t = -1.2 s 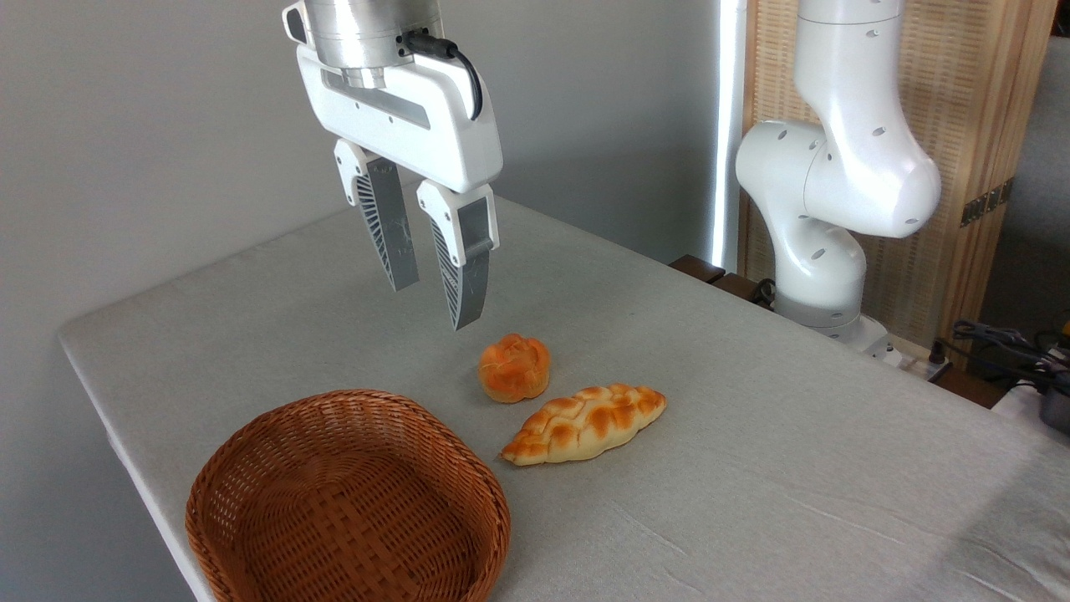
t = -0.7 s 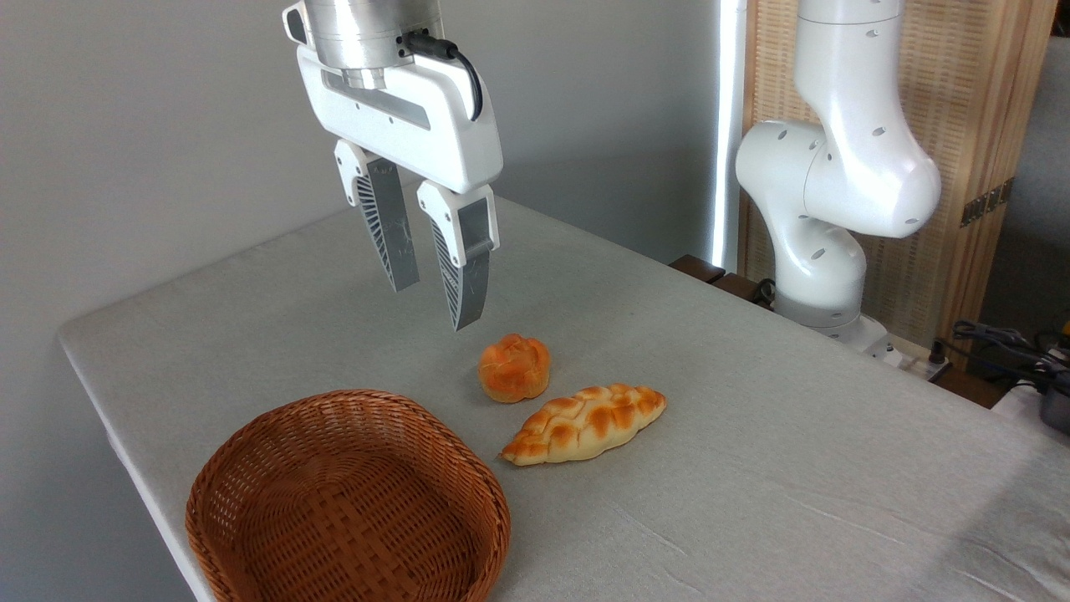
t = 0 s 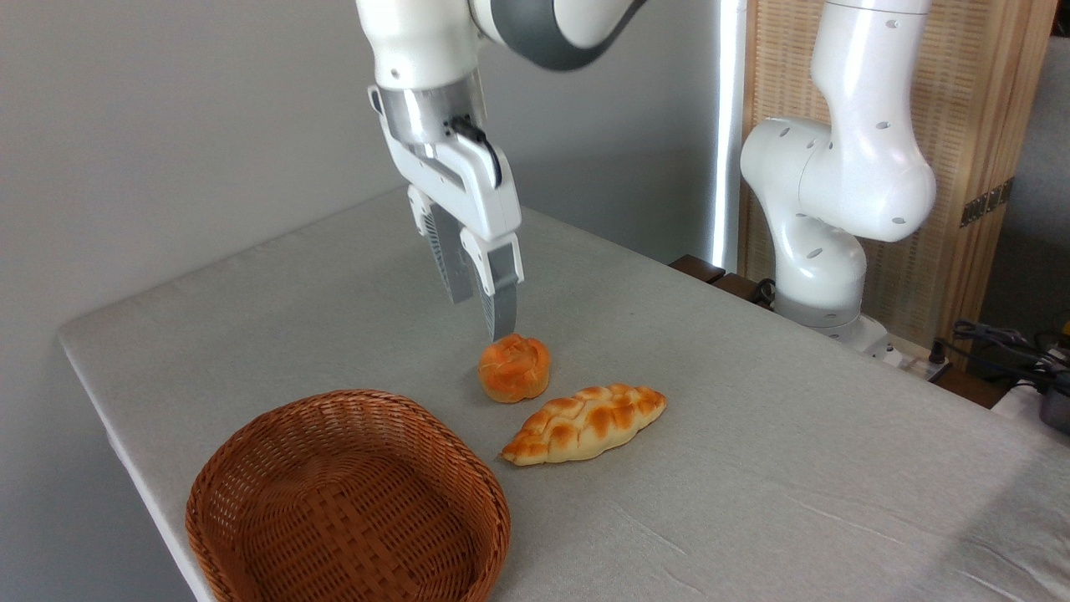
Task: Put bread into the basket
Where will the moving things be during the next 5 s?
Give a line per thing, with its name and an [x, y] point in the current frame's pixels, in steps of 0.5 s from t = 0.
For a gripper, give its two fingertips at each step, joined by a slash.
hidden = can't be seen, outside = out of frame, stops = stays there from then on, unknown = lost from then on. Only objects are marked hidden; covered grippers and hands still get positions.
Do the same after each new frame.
round bread roll: [515, 368] [515, 368] [514, 367] [514, 364] [515, 358] [462, 334] [370, 387] [343, 482] [352, 519] stops
robot gripper: [463, 301]/[502, 341] [496, 338]/[528, 373] [503, 351]/[529, 381] [503, 355]/[522, 375] [508, 352]/[518, 363] [460, 327]/[466, 334] [372, 378]/[376, 387] [329, 421]/[333, 448] [344, 365]/[364, 404] [373, 293]/[415, 331] [383, 294]/[431, 333]

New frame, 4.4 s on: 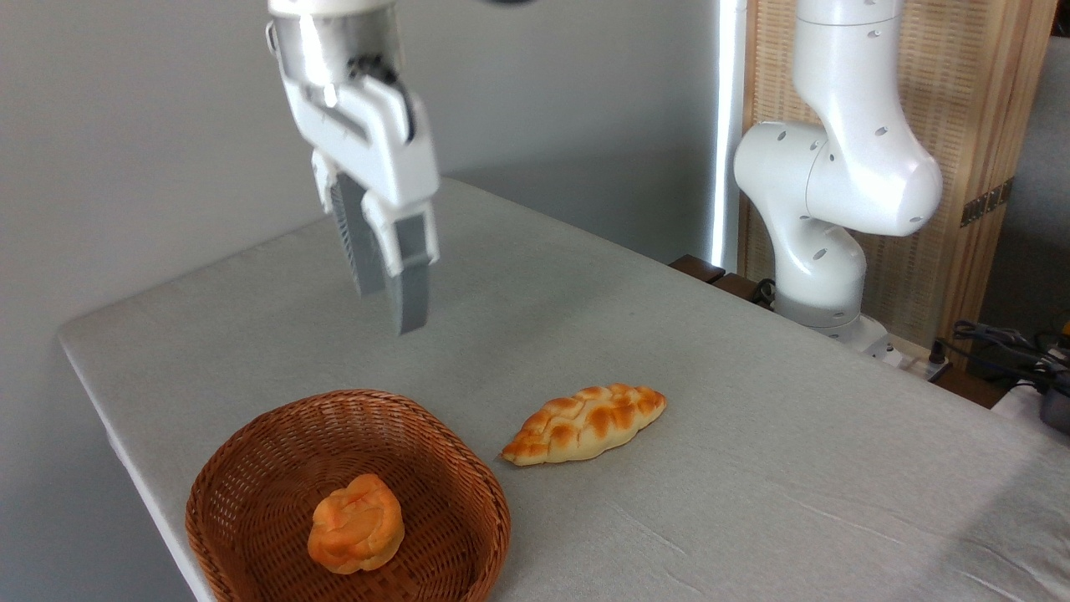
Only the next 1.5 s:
robot gripper: [371, 293]/[411, 331] [381, 294]/[428, 333] [391, 295]/[445, 334] [401, 296]/[461, 336]

